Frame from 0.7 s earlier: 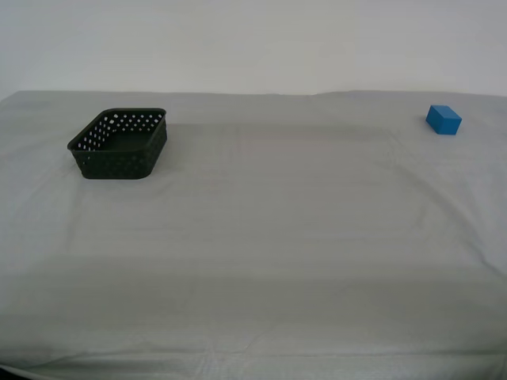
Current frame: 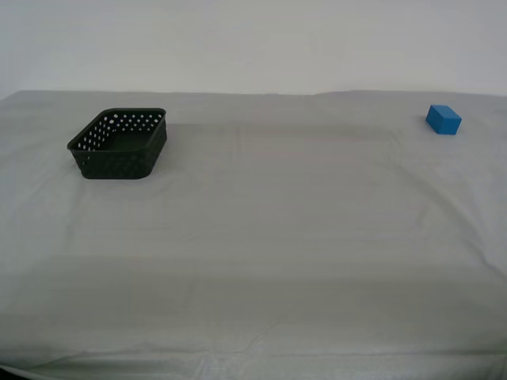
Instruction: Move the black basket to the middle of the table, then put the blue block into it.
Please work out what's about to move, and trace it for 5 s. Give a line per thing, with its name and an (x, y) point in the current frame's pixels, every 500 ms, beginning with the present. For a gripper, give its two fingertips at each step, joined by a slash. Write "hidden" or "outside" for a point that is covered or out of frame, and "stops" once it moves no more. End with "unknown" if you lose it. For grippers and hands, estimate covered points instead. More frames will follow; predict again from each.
black perforated basket: (120, 143) (120, 143) (120, 143) (120, 143) (120, 143) (120, 143) (120, 143) (119, 143) (130, 139) (175, 120) (260, 130)
left gripper: outside outside (54, 44)/(56, 44) (83, 100)/(86, 99) (75, 106)/(98, 106) (76, 118)/(101, 117) (81, 130)/(102, 129) (87, 139)/(100, 138) (102, 137)/(106, 136) (146, 117)/(150, 116) (225, 119)/(230, 117)

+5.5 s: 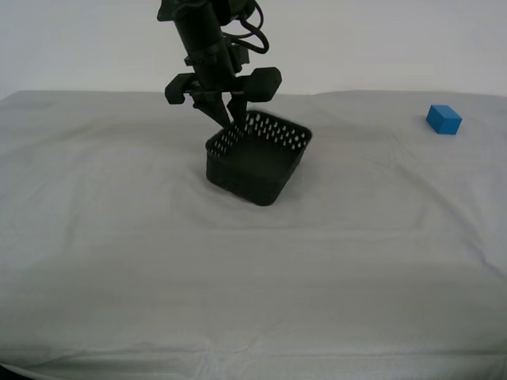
blue block: (444, 120) (444, 120) (444, 120) (444, 120) (444, 120) (444, 120) (444, 120) (445, 116) (407, 90) (340, 70) (277, 90)
left gripper: (230, 130)/(242, 129) (189, 112)/(219, 112) (94, 108)/(126, 107) (72, 126)/(105, 126) (67, 148)/(100, 148) stops
right gripper: outside outside outside outside (439, 73)/(466, 71) (430, 109)/(466, 108) (434, 118)/(464, 117) (434, 125)/(460, 123) (397, 100)/(423, 97) (331, 82)/(356, 77) (269, 104)/(295, 99)

